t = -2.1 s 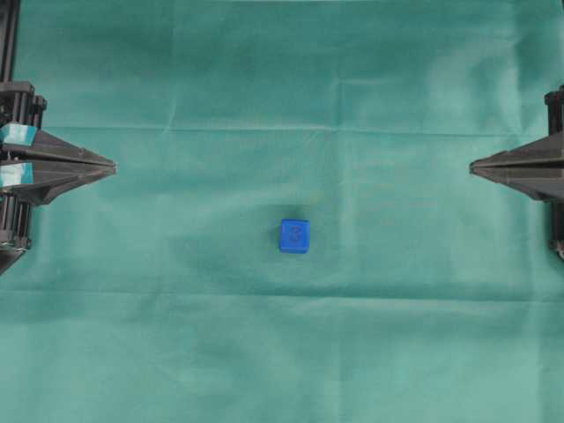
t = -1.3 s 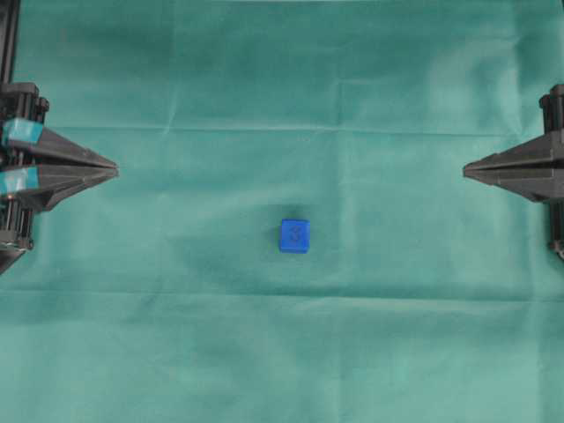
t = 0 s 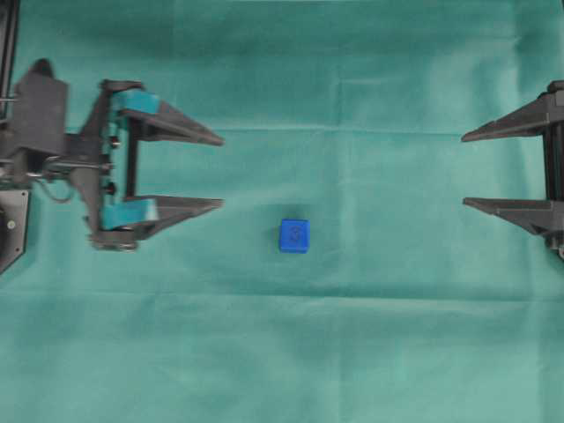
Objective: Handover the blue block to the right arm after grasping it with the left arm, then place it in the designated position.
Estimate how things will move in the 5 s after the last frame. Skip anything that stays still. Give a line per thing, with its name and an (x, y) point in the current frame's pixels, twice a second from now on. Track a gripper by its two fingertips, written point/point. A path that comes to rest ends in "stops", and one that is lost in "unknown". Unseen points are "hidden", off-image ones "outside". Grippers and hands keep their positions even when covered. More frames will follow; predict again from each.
left gripper: (224, 142)/(223, 203) (286, 147)/(286, 206) (291, 156)/(291, 215) (291, 169)/(292, 227) (291, 173)/(293, 231) (291, 174)/(293, 231) (290, 175)/(292, 232) (289, 177)/(290, 233) (291, 189)/(292, 244) (294, 201)/(296, 257) (295, 209)/(297, 261)
right gripper: (461, 138)/(463, 201) (460, 138)/(461, 200) (459, 138)/(460, 200) (456, 139)/(457, 201) (454, 140)/(455, 202) (454, 140)/(455, 202) (453, 140)/(455, 202) (453, 141)/(455, 202) (452, 141)/(454, 202) (449, 143)/(451, 203) (447, 144)/(449, 204)

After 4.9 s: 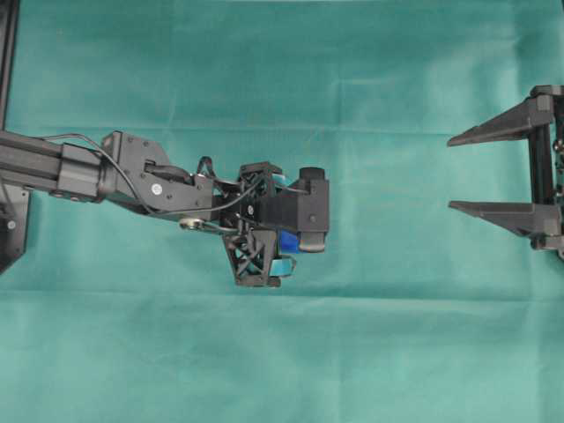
blue block: (294, 236) (294, 236) (294, 236) (294, 236) (293, 231) (299, 215) (300, 198) (300, 196) (300, 196) (301, 195) (293, 191)
left gripper: (295, 209)/(297, 262) (296, 213)/(298, 259) (297, 219)/(298, 254) (297, 219)/(298, 253) (295, 212)/(297, 249) (302, 195)/(304, 234) (303, 177)/(306, 223) (302, 174)/(306, 221) (302, 174)/(306, 221) (303, 173)/(306, 221) (297, 167)/(300, 217)

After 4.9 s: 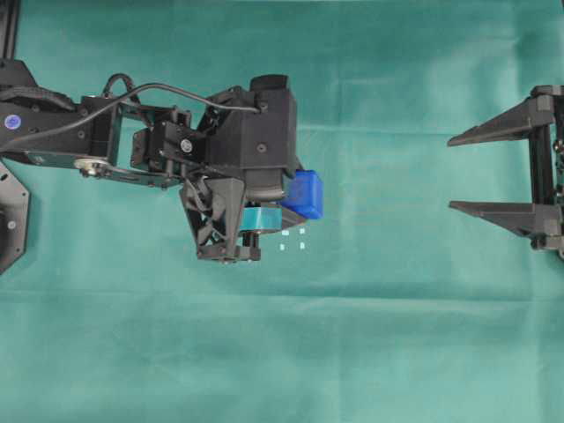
blue block: (301, 194) (273, 182) (265, 181) (259, 181) stops
left gripper: (305, 171)/(308, 220) (278, 159)/(283, 210) (269, 157)/(275, 209) (263, 156)/(269, 208) stops
right gripper: (447, 144)/(449, 204) (447, 144)/(449, 204) (447, 142)/(449, 204) (449, 141)/(449, 204) (452, 147)/(448, 202) (449, 155)/(444, 191) (449, 155)/(443, 189) (449, 154)/(443, 188) (445, 156)/(440, 190) (420, 160)/(419, 191) (328, 165)/(339, 195)

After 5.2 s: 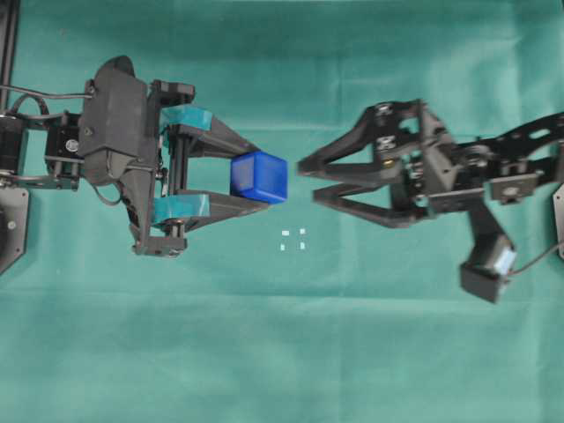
blue block: (259, 177) (257, 177) (257, 177) (256, 174) (256, 173) (255, 172) (255, 171) (286, 170) (314, 169) (324, 169) (331, 169)
left gripper: (263, 152)/(269, 206) (262, 153)/(268, 205) (261, 152)/(266, 204) (259, 148)/(265, 203) (258, 147)/(264, 202) (257, 147)/(264, 209) (257, 147)/(264, 214) (256, 149)/(257, 214) (255, 151)/(253, 213) stops
right gripper: (297, 167)/(312, 196) (241, 174)/(264, 205) (227, 175)/(257, 205) (227, 177)/(253, 202) (227, 177)/(251, 200) (226, 176)/(250, 200) (226, 175)/(249, 199) (258, 173)/(277, 198) (287, 165)/(301, 198) (297, 156)/(306, 198) (306, 147)/(309, 196)

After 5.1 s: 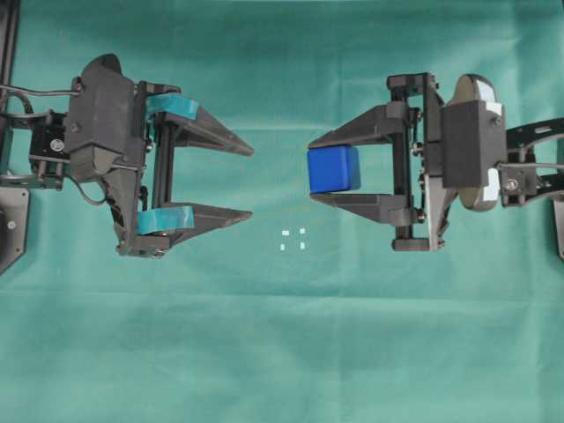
blue block: (333, 169) (333, 169) (333, 170) (334, 171) (335, 172) (337, 174) (344, 178) (354, 183) (342, 204) (317, 229) (301, 234)
right gripper: (308, 145)/(310, 196) (308, 145)/(310, 196) (308, 146)/(310, 197) (308, 147)/(310, 197) (309, 149)/(311, 198) (312, 151)/(313, 200) (319, 155)/(319, 203) (330, 161)/(328, 207) (320, 183)/(319, 225) (299, 212)/(299, 250) (283, 218)/(283, 254)

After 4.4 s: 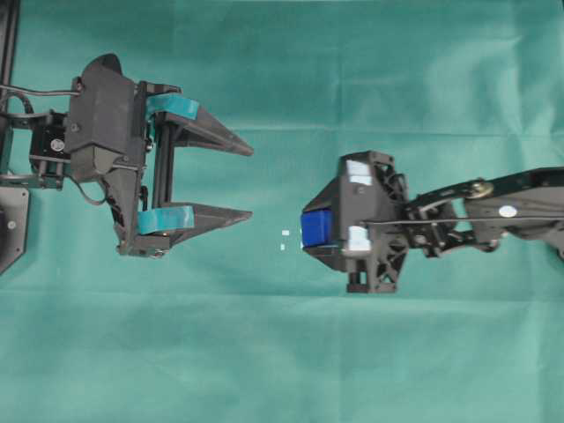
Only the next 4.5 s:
blue block: (321, 228) (305, 233) (288, 239) (279, 242) (279, 242) (279, 242) hidden hidden (303, 233) (303, 233)
right gripper: (302, 211)/(302, 249) (287, 217)/(287, 253) (271, 222)/(271, 258) (262, 226)/(262, 261) (262, 226)/(262, 261) (261, 221)/(261, 259) (260, 210)/(261, 256) (263, 195)/(263, 247) (283, 162)/(280, 220) (308, 135)/(301, 198)

